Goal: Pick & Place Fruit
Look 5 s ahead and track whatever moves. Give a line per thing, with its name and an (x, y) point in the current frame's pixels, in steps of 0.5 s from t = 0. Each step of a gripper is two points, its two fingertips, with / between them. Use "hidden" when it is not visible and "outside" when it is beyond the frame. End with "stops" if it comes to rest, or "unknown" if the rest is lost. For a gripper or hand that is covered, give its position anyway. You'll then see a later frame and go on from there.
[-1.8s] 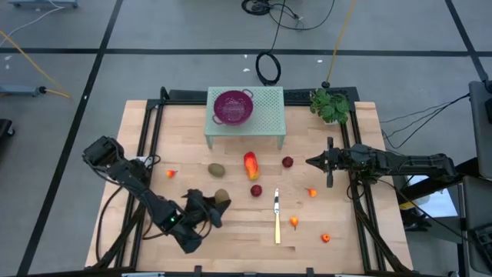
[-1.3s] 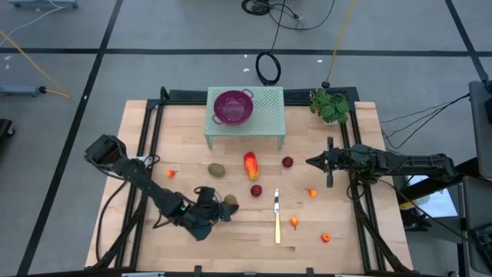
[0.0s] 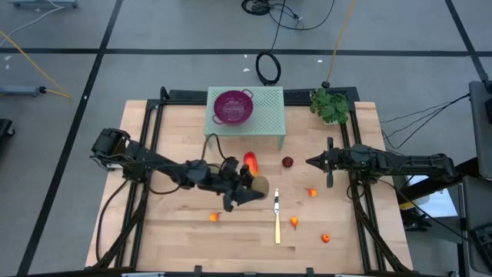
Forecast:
brown kiwi: (260, 187) (256, 189) (259, 184) (260, 174) (260, 172) (260, 175) (261, 177) (261, 178) hidden hidden hidden
robot's left gripper: (267, 187)/(262, 196) (262, 188)/(254, 198) (267, 183)/(264, 189) (267, 175)/(264, 172) (267, 176)/(264, 169) (267, 177)/(265, 178) (266, 173)/(267, 181) (263, 175)/(268, 185) (237, 168)/(244, 179) (213, 152)/(222, 161) (204, 124)/(213, 133)

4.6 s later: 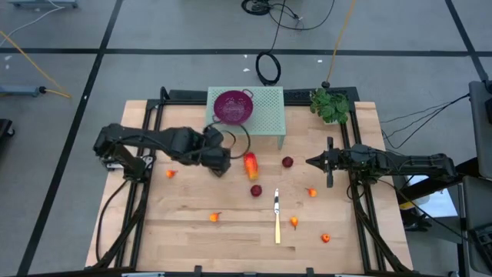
brown kiwi: hidden hidden hidden (215, 89) (219, 82) (225, 87) (229, 92) (231, 93) (231, 96) (233, 100) (234, 103)
robot's left gripper: (208, 146)/(218, 154) (203, 120)/(212, 128) (201, 103)/(210, 112) (212, 87)/(221, 96) (217, 82)/(226, 89) (221, 86)/(229, 93) (228, 94)/(236, 101) (229, 94)/(237, 101) (233, 99)/(240, 106) (234, 103)/(241, 110) (230, 105)/(237, 112)

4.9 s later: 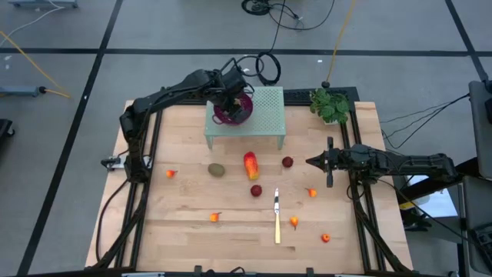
robot's left gripper: (230, 105)/(237, 112) (231, 104)/(239, 111) (233, 106)/(240, 113) (231, 106)/(239, 113) (230, 105)/(237, 113) (230, 105)/(237, 113) (229, 104)/(238, 113) (229, 103)/(238, 111) (227, 98)/(237, 107) (222, 97)/(232, 105) (222, 108)/(231, 116)

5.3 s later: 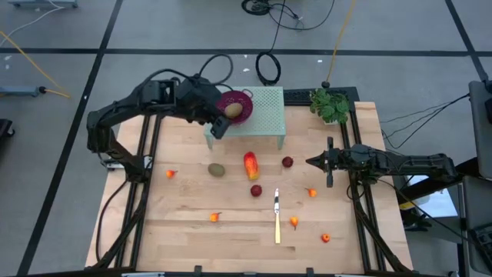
robot's left gripper: (223, 112)/(232, 122) (227, 130)/(234, 142) (227, 154)/(232, 168) (230, 169)/(235, 183) (221, 168)/(225, 182) (211, 173)/(217, 186) (206, 177)/(213, 189) (201, 184)/(210, 196) (202, 187)/(212, 197) (205, 198)/(216, 207) (209, 210)/(221, 218)

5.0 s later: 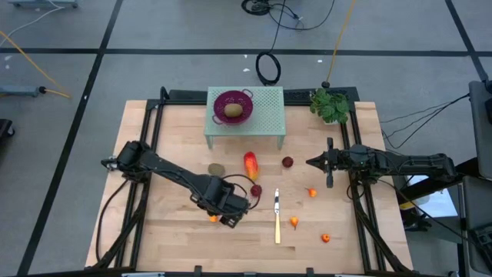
small orange pear: (214, 217) (214, 217) (214, 217) hidden hidden hidden hidden hidden hidden hidden (213, 161)
robot's left gripper: (209, 210)/(221, 218) (207, 213)/(219, 220) (209, 215)/(221, 222) (207, 215)/(218, 222) (207, 214)/(219, 221) (208, 214)/(218, 220) (211, 215)/(216, 219) (211, 216)/(215, 218) (210, 215)/(215, 218) (214, 197)/(218, 200) (213, 163)/(218, 165)

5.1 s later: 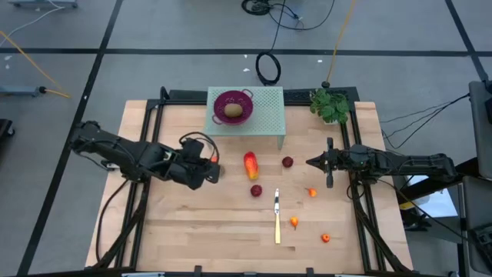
small orange pear: (213, 161) (226, 162) (239, 163) (250, 164) (249, 168) (250, 155) (248, 136) (248, 135) (237, 134) (224, 109) (221, 95)
robot's left gripper: (213, 161)/(218, 163) (220, 161)/(225, 164) (247, 160)/(248, 166) (252, 160)/(251, 167) (249, 164)/(247, 173) (250, 151)/(249, 157) (247, 133)/(247, 134) (247, 132)/(248, 133) (235, 133)/(239, 135) (223, 107)/(228, 110) (222, 92)/(226, 94)

